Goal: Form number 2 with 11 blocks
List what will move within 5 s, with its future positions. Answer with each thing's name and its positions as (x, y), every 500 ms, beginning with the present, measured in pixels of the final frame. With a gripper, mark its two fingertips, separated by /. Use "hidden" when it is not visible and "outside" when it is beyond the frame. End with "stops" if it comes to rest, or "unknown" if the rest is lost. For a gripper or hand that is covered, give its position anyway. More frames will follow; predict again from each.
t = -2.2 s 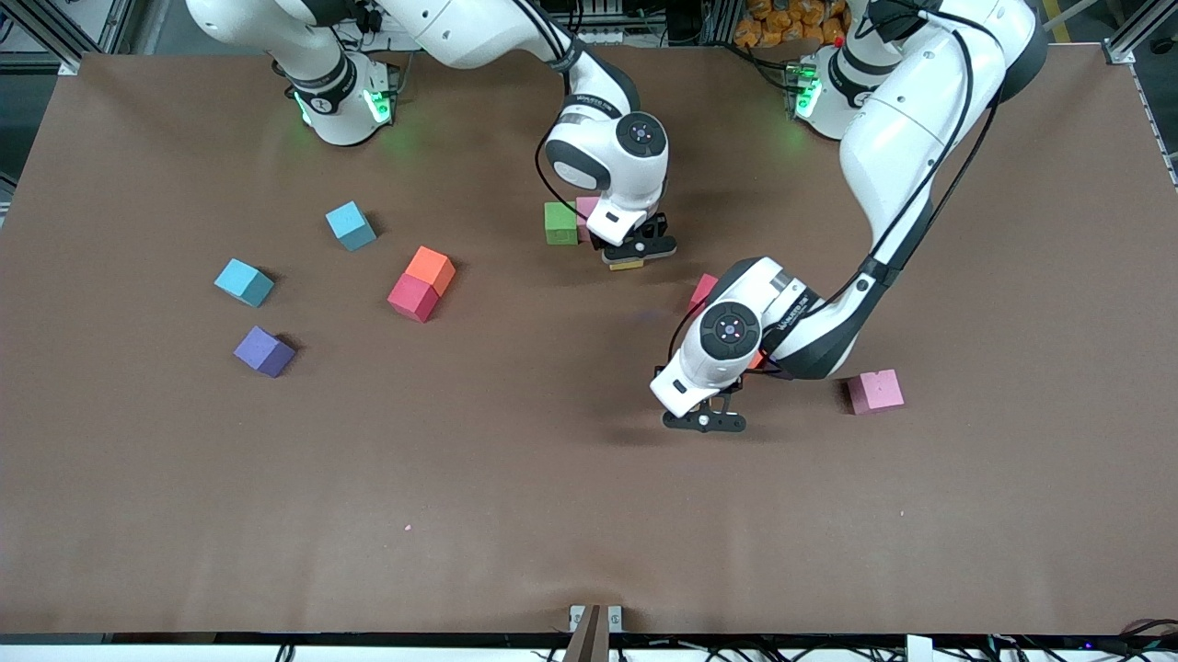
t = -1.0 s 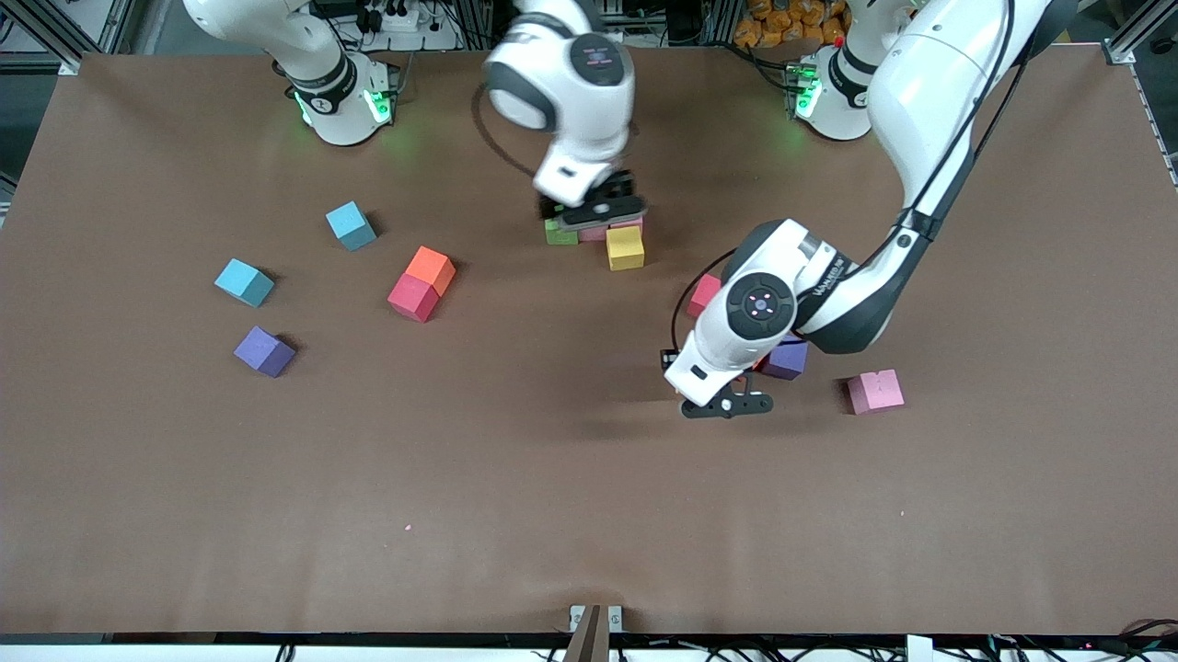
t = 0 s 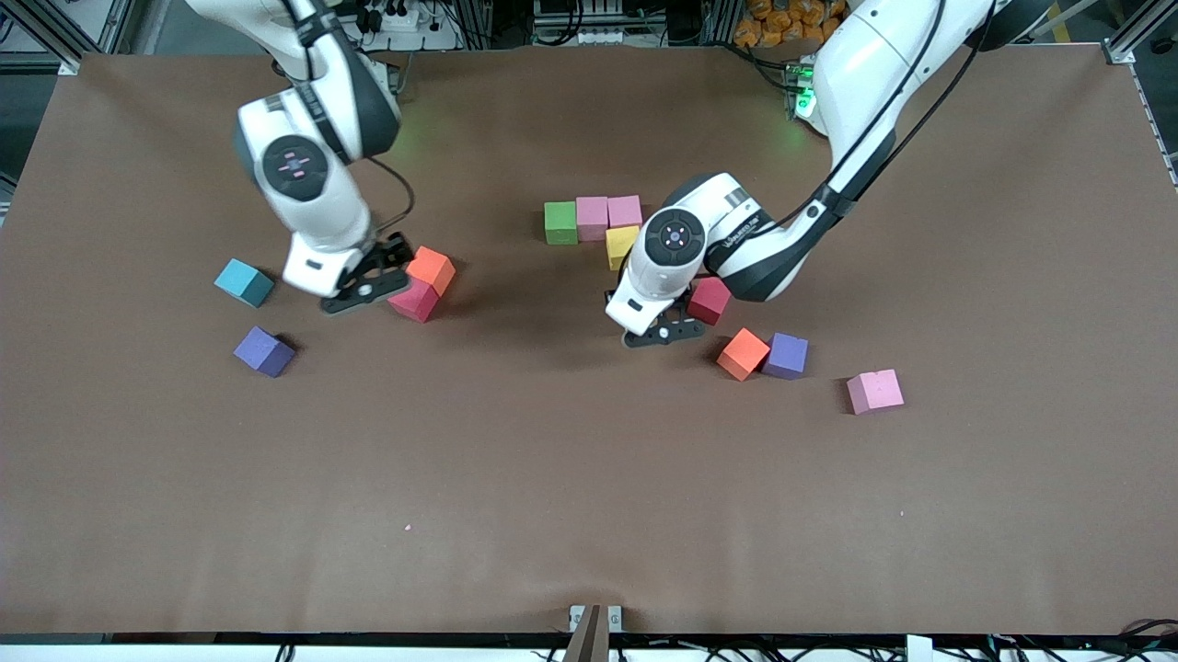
purple block: (265, 351) (265, 351) (265, 351) (265, 351) (265, 353) (265, 357) (270, 364) (296, 368) (396, 351) (486, 316) (545, 296)
robot's left gripper: (626, 311)/(657, 305) (618, 294)/(647, 289) (619, 291)/(648, 286) (616, 288)/(645, 283) (609, 283)/(638, 279) (607, 283)/(638, 281) (604, 287)/(649, 283) (616, 305)/(665, 297) (684, 359)/(732, 340) (774, 398)/(820, 373) (824, 401)/(871, 378)
robot's right gripper: (344, 291)/(396, 272) (266, 330)/(314, 305) (242, 353)/(286, 323) (235, 365)/(274, 330) (245, 369)/(277, 332) (237, 372)/(266, 338) (252, 374)/(270, 350) (274, 379)/(291, 352) (384, 365)/(392, 336) (482, 324)/(487, 297) (548, 304)/(551, 278)

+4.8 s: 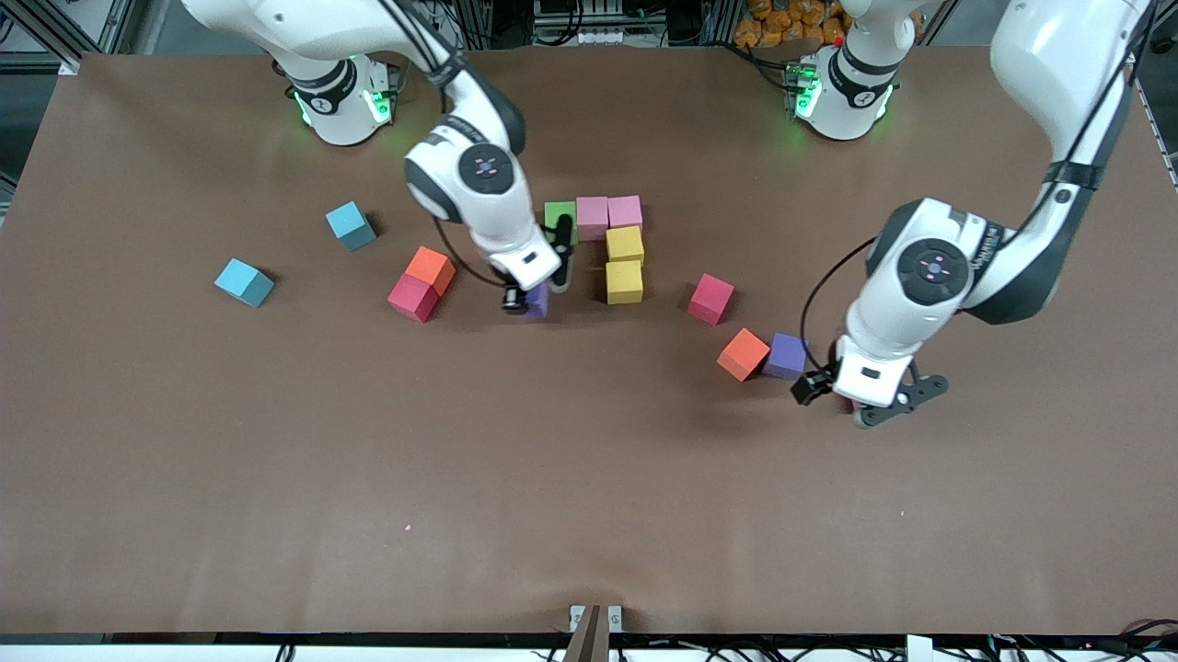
purple block: (532, 298) (559, 294) (576, 291) (581, 288) (586, 286) stops
robot's left gripper: (808, 401)/(856, 378) (816, 399)/(858, 370) (793, 386)/(819, 344) (789, 381)/(810, 337) (786, 376)/(803, 331) (786, 375)/(801, 329) (782, 372)/(798, 327) (783, 373)/(798, 328) (787, 374)/(800, 332) (785, 373)/(796, 338) (791, 381)/(800, 352)
robot's right gripper: (524, 309)/(527, 282) (554, 306)/(558, 280) (572, 300)/(575, 274) (576, 299)/(579, 273) (576, 298)/(579, 273) (579, 296)/(582, 271) (582, 301)/(585, 275) (584, 300)/(587, 274) (587, 297)/(590, 272) (587, 298)/(590, 272) (590, 310)/(595, 269)

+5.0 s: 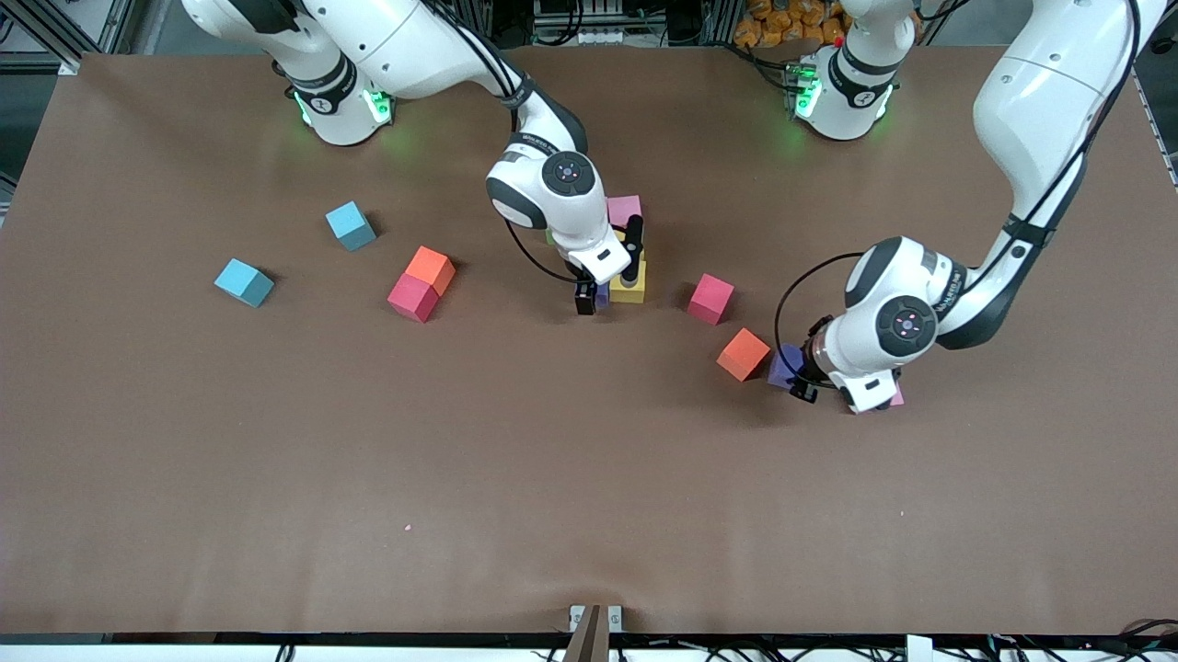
purple block: (790, 370) (797, 382) (738, 360) (680, 339) (620, 311) (566, 286) (551, 281) (540, 278) (545, 281) (555, 286) (556, 287)
robot's left gripper: (794, 383)/(801, 355) (804, 397)/(812, 368) (764, 389)/(773, 359) (685, 357)/(692, 327) (614, 318)/(617, 289) (571, 301)/(571, 273) (550, 294)/(548, 267) (541, 286)/(541, 260) (551, 293)/(551, 267) (558, 299)/(557, 274) (558, 300)/(557, 274)
robot's right gripper: (590, 310)/(595, 269) (589, 308)/(594, 267) (548, 296)/(558, 252) (422, 323)/(435, 276) (373, 333)/(371, 285) (376, 332)/(367, 287) (339, 349)/(352, 303) (302, 346)/(336, 306) (302, 334)/(347, 307) (318, 305)/(367, 305) (344, 295)/(389, 310)

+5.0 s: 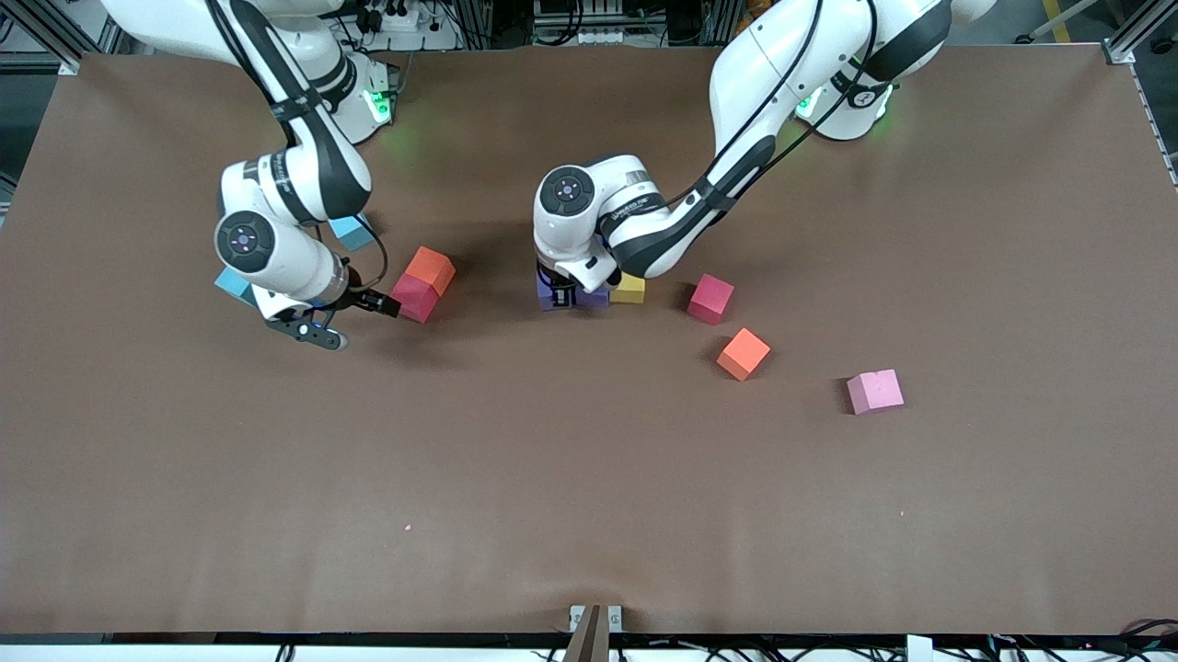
red block: (414, 298) (414, 298) (414, 298) (414, 298) (415, 300) (417, 306) (416, 321) (450, 332) (511, 337) (551, 331) (558, 327)
robot's left gripper: (558, 300)/(557, 274) (558, 301)/(557, 276) (560, 302)/(559, 277) (562, 301)/(561, 276) (564, 299)/(562, 274) (556, 303)/(555, 258) (547, 281)/(549, 235) (613, 329)/(621, 279) (715, 370)/(731, 318) (772, 377)/(793, 327) (760, 349)/(780, 301)
robot's right gripper: (347, 295)/(391, 311) (367, 296)/(409, 314) (386, 290)/(427, 310) (387, 284)/(427, 303) (395, 290)/(429, 306) (407, 292)/(433, 305) (407, 312)/(434, 322) (415, 328)/(444, 337) (491, 333)/(522, 337) (535, 331)/(566, 329) (542, 328)/(572, 325)

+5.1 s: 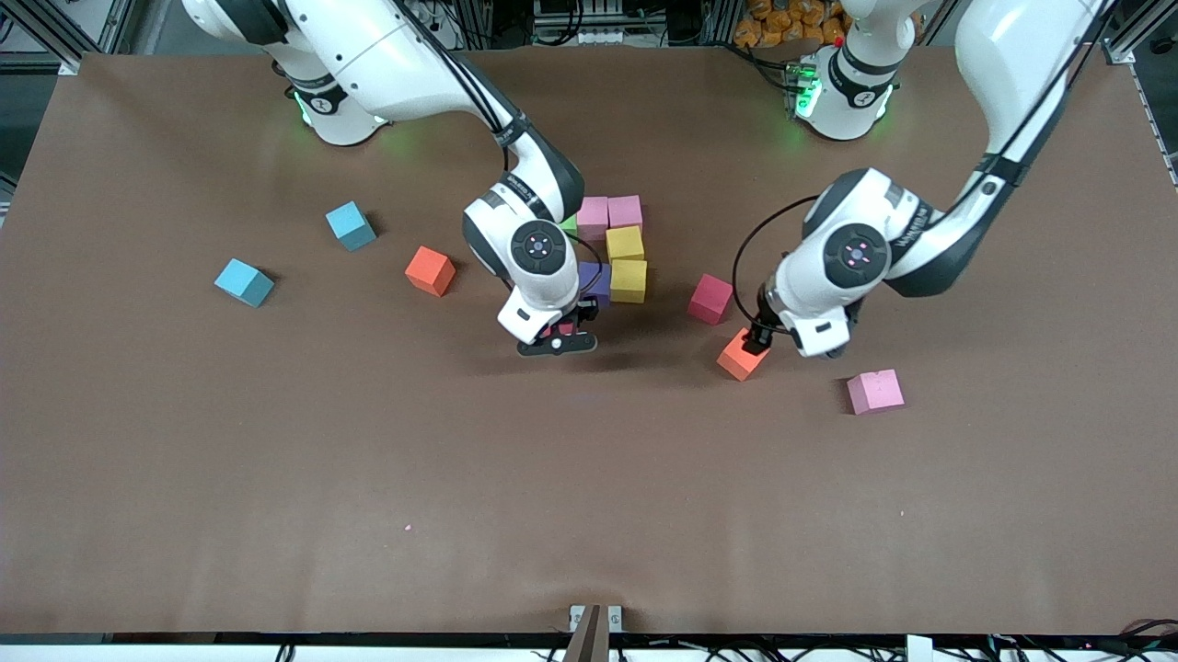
red block: (710, 298) (710, 298) (710, 298) (710, 298) (710, 300) (709, 307) (697, 327) (685, 348) (672, 366) (656, 372) (632, 369)
robot's left gripper: (748, 339)/(766, 293) (713, 316)/(729, 271) (704, 317)/(720, 273) (703, 321)/(719, 278) (702, 319)/(719, 277) (705, 319)/(716, 293) (705, 347)/(713, 319) (696, 371)/(701, 340) (676, 389)/(676, 356) (669, 393)/(665, 359) (636, 382)/(625, 350)
robot's right gripper: (545, 326)/(575, 323) (550, 327)/(580, 323) (550, 327)/(580, 323) (549, 326)/(579, 323) (545, 323)/(575, 320) (545, 323)/(575, 319) (545, 322)/(575, 319) (541, 322)/(578, 318) (541, 324)/(582, 320) (525, 322)/(573, 318) (436, 317)/(489, 308)

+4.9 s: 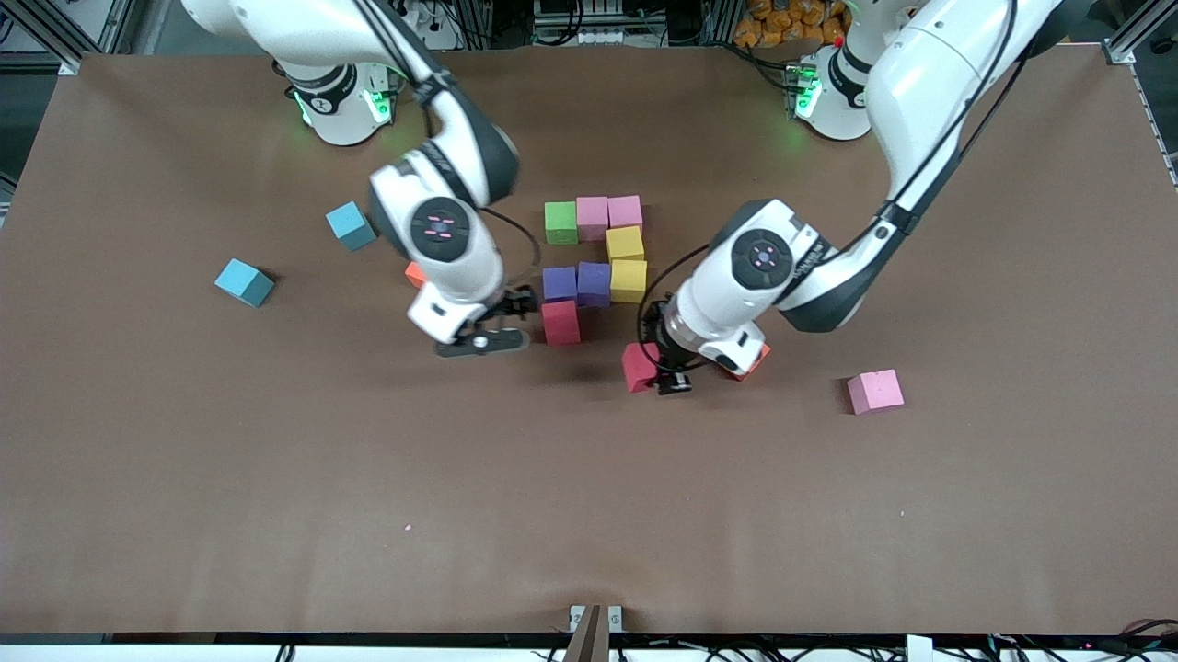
red block: (642, 368) (607, 372) (611, 376) (613, 383) (609, 393) (599, 388) (591, 382) (583, 375) (576, 371) stops
orange block: (431, 270) (431, 270) (431, 270) (431, 270) (431, 270) (431, 270) (427, 274) (421, 280) (404, 299) (392, 315) (385, 323)
robot's left gripper: (652, 384)/(644, 352) (620, 387)/(606, 356) (622, 391)/(612, 360) (610, 398)/(618, 368) (602, 405)/(620, 381) (587, 393)/(611, 374) (580, 389)/(607, 374) (574, 377)/(602, 364) (567, 374)/(595, 363) (560, 375)/(589, 364) (557, 372)/(586, 362)
robot's right gripper: (468, 322)/(520, 315) (398, 290)/(448, 272) (378, 293)/(418, 263) (396, 288)/(427, 252) (402, 286)/(429, 250) (410, 286)/(434, 249) (421, 290)/(443, 255) (413, 295)/(430, 270) (393, 312)/(410, 289) (380, 329)/(397, 304) (375, 337)/(392, 310)

